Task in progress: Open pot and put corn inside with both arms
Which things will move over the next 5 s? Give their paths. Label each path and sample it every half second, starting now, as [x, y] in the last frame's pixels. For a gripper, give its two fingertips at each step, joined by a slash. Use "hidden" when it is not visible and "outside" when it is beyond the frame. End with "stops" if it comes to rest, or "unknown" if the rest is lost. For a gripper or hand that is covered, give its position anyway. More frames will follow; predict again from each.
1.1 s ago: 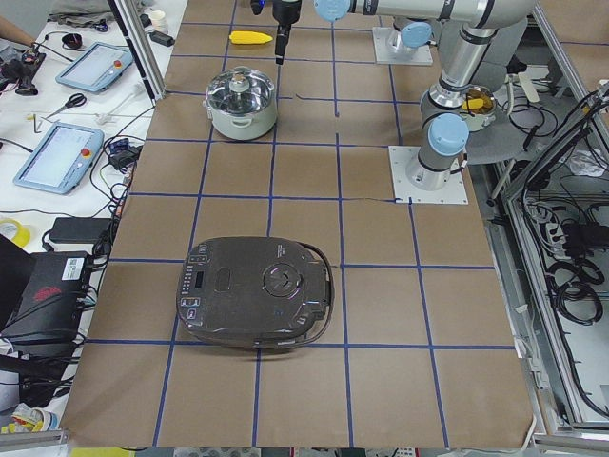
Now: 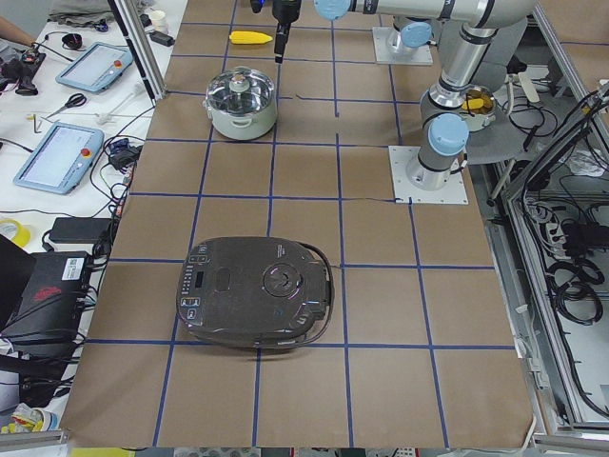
glass pot lid: [241, 89] [241, 89] [241, 89] [241, 89] [241, 89] [241, 89] [241, 89] [240, 88] [241, 85] [248, 79] [254, 73]
yellow corn cob: [250, 38] [250, 38] [250, 38] [250, 38] [250, 38] hidden hidden hidden hidden hidden [230, 20]
robot's left gripper: [278, 65]/[282, 48] [278, 65]/[282, 48] [278, 65]/[282, 48] [275, 67]/[278, 50] [253, 82]/[254, 65] [238, 86]/[239, 70] [237, 92]/[238, 76] [238, 91]/[238, 82] [236, 83]/[236, 74] [234, 79]/[235, 70] [251, 70]/[253, 60]
robot's right gripper: outside outside outside outside outside [269, 1]/outside [255, 29]/[258, 17] [250, 47]/[253, 36] [249, 52]/[251, 44] [241, 38]/[243, 34] [232, 36]/[234, 30]

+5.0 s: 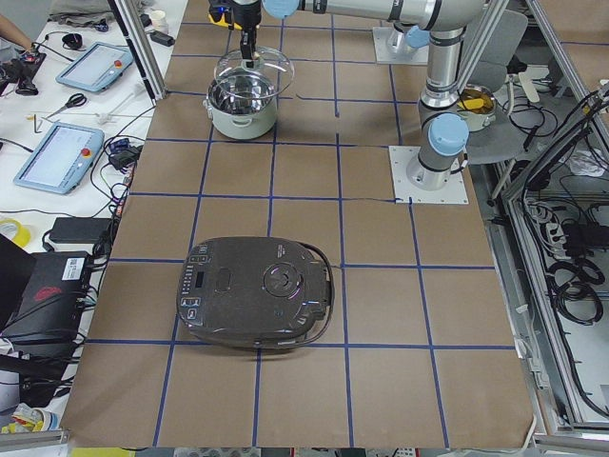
glass pot lid: [254, 73] [265, 82] [272, 98] [267, 129] [259, 163] [256, 185] [257, 188] [257, 192] stops
yellow corn cob: [230, 20] [233, 44] [235, 66] [236, 83] [238, 89] hidden hidden hidden hidden [240, 105] [240, 105]
robot's left gripper: [251, 70]/[253, 60] [272, 72]/[274, 62] [269, 89]/[270, 79] [263, 126]/[265, 114] [255, 164]/[257, 153] [252, 185]/[254, 174] [254, 192]/[256, 180] [251, 191]/[255, 170] [255, 157]/[259, 135] [267, 102]/[269, 81] [281, 66]/[282, 49]
robot's right gripper: [232, 36]/[234, 30] [235, 61]/[236, 60] [240, 86]/[241, 85] [241, 99]/[241, 98] [238, 95]/[240, 85] [239, 86]/[240, 74] [249, 42]/[252, 29] [269, 3]/outside [289, 2]/outside outside outside

